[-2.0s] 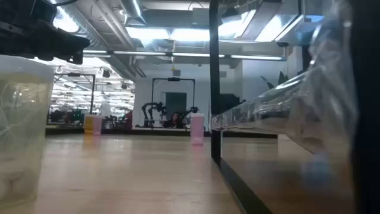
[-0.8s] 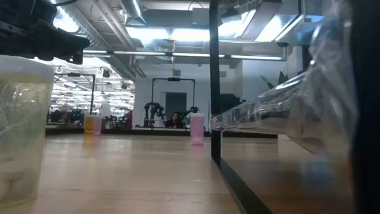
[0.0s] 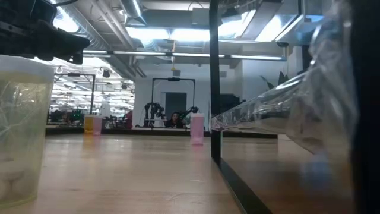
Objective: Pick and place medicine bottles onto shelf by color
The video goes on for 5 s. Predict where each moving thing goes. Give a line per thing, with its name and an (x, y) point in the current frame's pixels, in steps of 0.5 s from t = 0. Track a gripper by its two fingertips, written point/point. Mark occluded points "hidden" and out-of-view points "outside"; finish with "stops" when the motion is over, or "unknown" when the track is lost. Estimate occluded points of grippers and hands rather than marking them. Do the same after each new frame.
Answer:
robot's left gripper: (87, 43)/(87, 43) (87, 43)/(87, 43) (87, 43)/(87, 43) (87, 43)/(87, 43) (91, 40)/(91, 40) (95, 45)/(95, 45) (96, 48)/(96, 48) (116, 37)/(116, 37) (135, 40)/(135, 40) (155, 43)/(155, 43) (163, 47)/(163, 47)
robot's right gripper: outside outside outside outside (254, 8)/(253, 11) (251, 17)/(247, 24) (266, 11)/(258, 22) (286, 47)/(281, 54) (304, 42)/(297, 50) (322, 48)/(315, 56) (322, 48)/(315, 56)

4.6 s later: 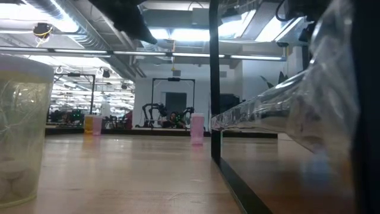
robot's left gripper: (158, 41)/(158, 41) (163, 48)/(163, 48) stops
robot's right gripper: (322, 48)/(315, 56) (321, 48)/(314, 56) (321, 48)/(314, 56) (317, 47)/(315, 56) (316, 46)/(313, 55) (316, 42)/(307, 57) (343, 55)/(328, 66) (362, 89)/(342, 92) (362, 103)/(343, 104) (356, 104)/(341, 104) (357, 113)/(339, 112)

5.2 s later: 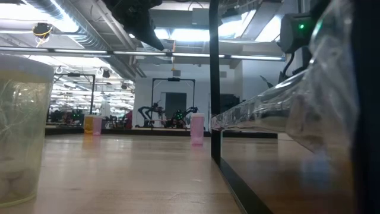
robot's left gripper: (163, 49)/(163, 49) (163, 49)/(163, 49) (163, 49)/(163, 49) (163, 49)/(163, 49) (163, 49)/(163, 49) (163, 49)/(163, 49) (163, 49)/(163, 49) (163, 49)/(163, 49) (168, 31)/(168, 31) outside outside
robot's right gripper: (361, 119)/(342, 116) (365, 127)/(346, 122) (360, 126)/(350, 123) (360, 126)/(350, 123) (349, 108)/(341, 107) (353, 62)/(349, 65) (358, 43)/(355, 49) (371, 37)/(365, 45) outside outside outside

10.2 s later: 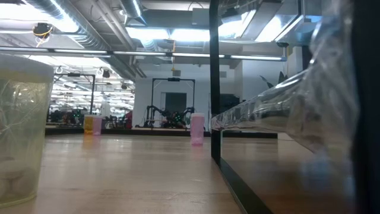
robot's left gripper: outside outside outside outside outside (138, 13)/(138, 13) (139, 16)/(139, 16) (138, 13)/(138, 13) stops
robot's right gripper: outside outside outside outside/(371, 3) (309, 22)/(300, 32) (306, 44)/(305, 49) (324, 78)/(328, 79) (333, 99)/(338, 97) (334, 108)/(338, 105) (332, 108)/(336, 106) (331, 108)/(335, 106)

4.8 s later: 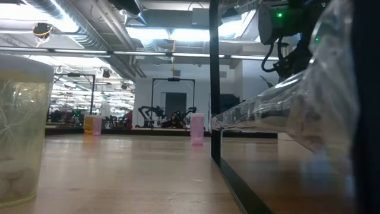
robot's left gripper: (138, 13)/(138, 13) (138, 13)/(138, 13) (138, 13)/(138, 13) (138, 13)/(138, 13) (138, 13)/(138, 13) (136, 10)/(136, 10) outside outside outside outside outside
robot's right gripper: (331, 108)/(335, 106) (339, 116)/(343, 114) (339, 121)/(343, 118) (337, 121)/(340, 119) (326, 107)/(328, 106) (352, 48)/(350, 53) outside outside outside outside outside

